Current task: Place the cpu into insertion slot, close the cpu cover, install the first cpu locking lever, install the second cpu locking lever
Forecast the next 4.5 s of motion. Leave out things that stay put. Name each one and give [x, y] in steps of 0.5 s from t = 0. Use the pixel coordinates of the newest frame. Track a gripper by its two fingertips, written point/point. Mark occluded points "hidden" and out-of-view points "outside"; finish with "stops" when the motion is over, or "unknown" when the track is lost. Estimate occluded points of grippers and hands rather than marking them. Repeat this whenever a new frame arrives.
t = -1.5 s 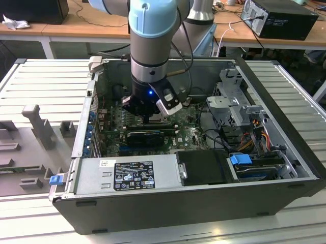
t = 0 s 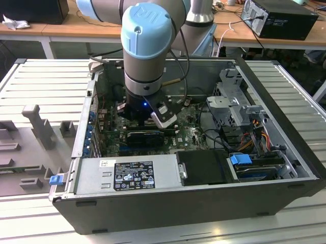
gripper: [141, 125]/[141, 125] [141, 125]/[141, 125] [141, 125]/[140, 125] [140, 125]/[140, 125] [140, 125]/[140, 125] [140, 125]/[139, 125] [139, 124]/[139, 124] [139, 122]/[139, 122] [139, 121]/[139, 121] [139, 119]/[138, 119]

